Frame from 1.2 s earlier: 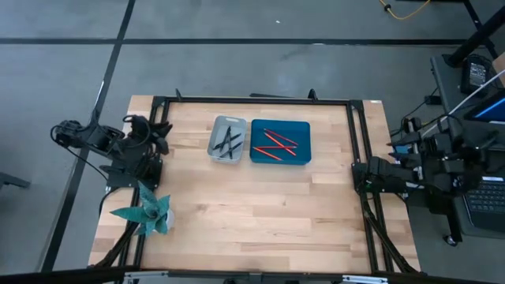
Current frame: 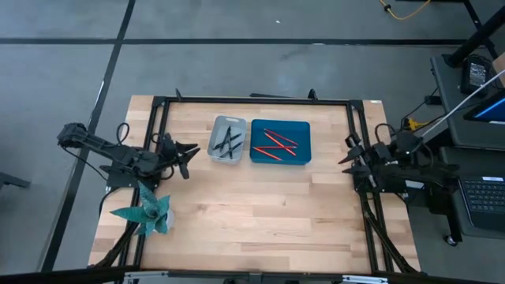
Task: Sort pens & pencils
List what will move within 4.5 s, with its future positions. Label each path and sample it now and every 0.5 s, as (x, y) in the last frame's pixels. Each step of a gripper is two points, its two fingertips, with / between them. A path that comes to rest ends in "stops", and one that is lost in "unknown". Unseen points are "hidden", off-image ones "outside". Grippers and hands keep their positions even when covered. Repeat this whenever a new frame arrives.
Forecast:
robot's right gripper: (342, 170)/(339, 164) (333, 158)/(331, 151) (324, 159)/(323, 152) (323, 162)/(322, 156) stops

